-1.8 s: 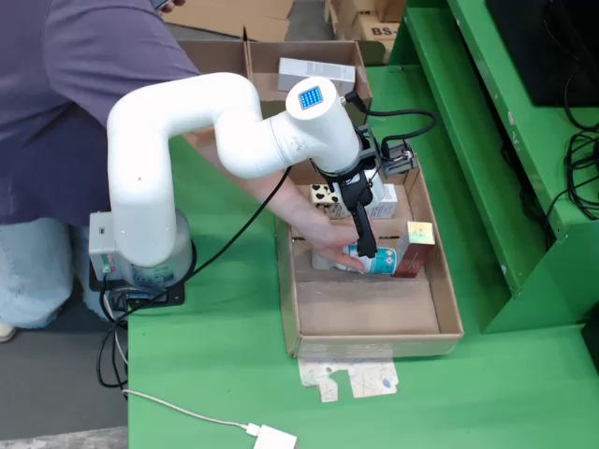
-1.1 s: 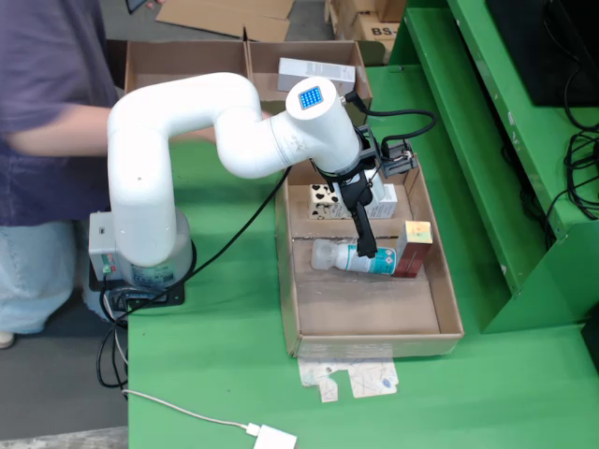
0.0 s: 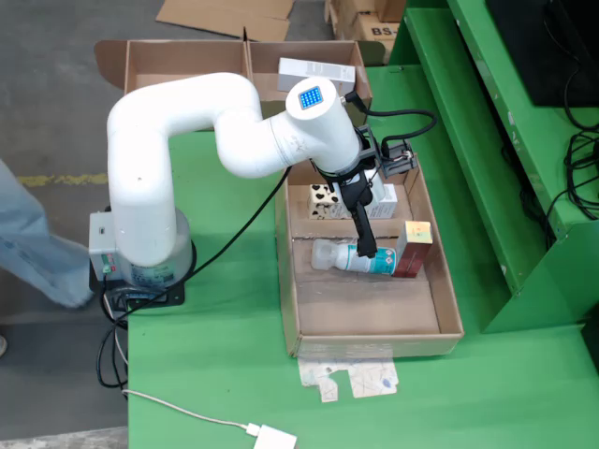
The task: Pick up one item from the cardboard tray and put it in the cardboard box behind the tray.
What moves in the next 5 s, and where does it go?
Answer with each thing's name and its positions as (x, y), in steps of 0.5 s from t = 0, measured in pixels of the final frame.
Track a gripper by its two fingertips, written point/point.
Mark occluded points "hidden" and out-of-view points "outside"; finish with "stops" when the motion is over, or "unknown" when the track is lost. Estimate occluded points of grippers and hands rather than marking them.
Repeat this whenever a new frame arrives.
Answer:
black robot gripper: (369, 255)/(363, 192) (369, 255)/(363, 192) (369, 255)/(363, 192) (369, 255)/(363, 192) (368, 253)/(362, 190) (362, 244)/(356, 181) (359, 232)/(352, 170) (366, 221)/(357, 159) (378, 223)/(370, 161) (395, 229)/(387, 169) (394, 242)/(388, 180)

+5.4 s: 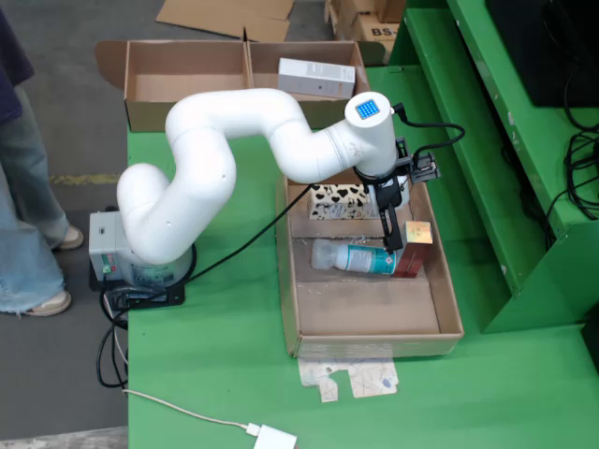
black robot gripper: (394, 252)/(388, 189) (388, 245)/(382, 183) (371, 251)/(367, 188) (359, 267)/(357, 203) (366, 272)/(362, 209) (372, 277)/(367, 215) (374, 283)/(369, 221) (367, 291)/(364, 228) (361, 298)/(359, 235) (357, 304)/(357, 239) (353, 306)/(354, 240)

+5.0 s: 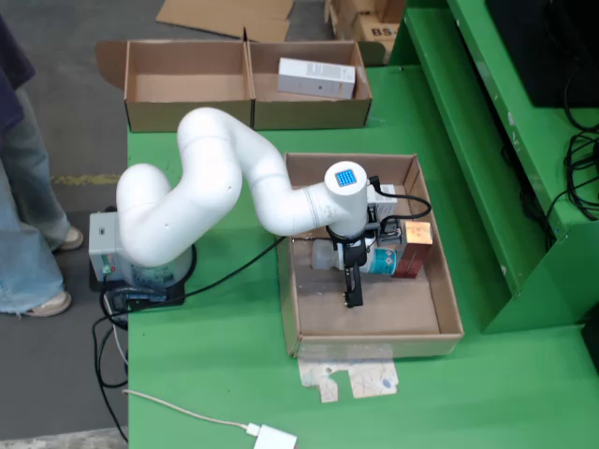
white and teal spray bottle: (355, 257) (355, 257) (355, 257) (354, 259) (354, 265) (355, 269) (355, 269) (348, 266) (340, 257) (347, 240) (358, 219)
black robot gripper: (353, 306)/(354, 240) (356, 307)/(356, 241) (356, 307)/(356, 241) (358, 304)/(357, 245) (361, 297)/(360, 255) (362, 292)/(361, 262) (362, 292)/(361, 262) (357, 288)/(356, 259) (350, 278)/(349, 248) (358, 262)/(356, 232) (370, 242)/(366, 212)

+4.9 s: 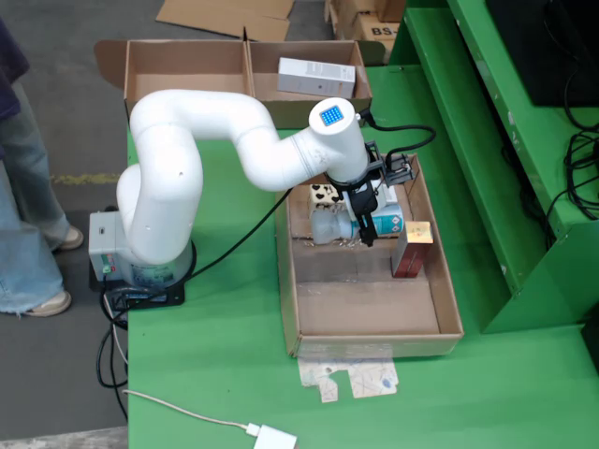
white and teal spray bottle: (357, 223) (362, 207) (368, 188) (377, 156) (366, 138) (341, 133) (317, 121) (291, 97) (262, 82) (229, 75) (188, 68)
black robot gripper: (369, 245)/(365, 215) (374, 229)/(370, 200) (381, 210)/(376, 181) (393, 178)/(383, 149) (384, 158)/(371, 129) (361, 150)/(346, 123) (339, 132)/(319, 109) (315, 103)/(288, 86) (285, 85)/(253, 74) (249, 76)/(216, 72) (204, 62)/(172, 67)

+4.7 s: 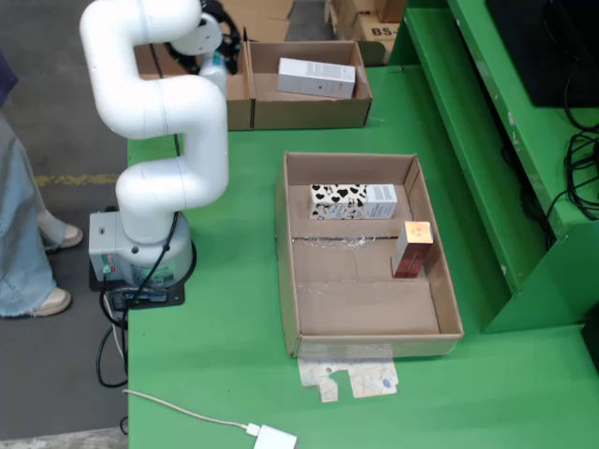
white and teal spray bottle: (213, 73) (170, 65) (139, 19) (157, 12) (176, 5) (187, 1) hidden hidden hidden (197, 21) (203, 46)
black robot gripper: (233, 72)/(199, 70) (184, 56)/(153, 65) (152, 7)/(123, 22) outside outside outside outside outside outside (214, 16)/(182, 22) (219, 41)/(188, 49)

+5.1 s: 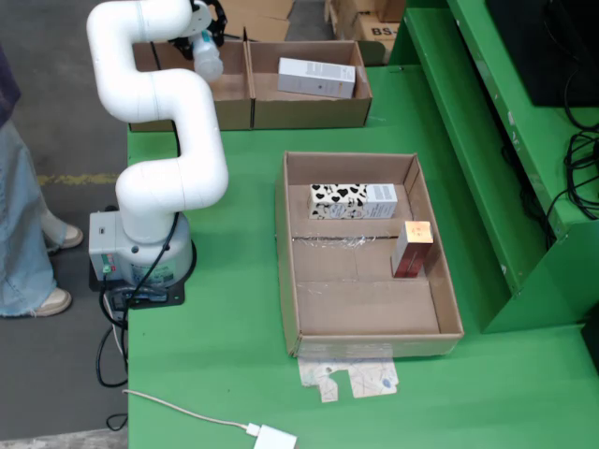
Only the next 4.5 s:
white and teal spray bottle: (204, 49) (210, 69) (213, 68) (213, 68) (213, 68) (205, 75) (204, 79) stops
black robot gripper: (220, 44)/(188, 51) (225, 63)/(195, 72) (228, 62)/(198, 72) (228, 62)/(198, 72) (228, 62)/(198, 72) (236, 66)/(183, 78) (241, 64)/(173, 80) stops

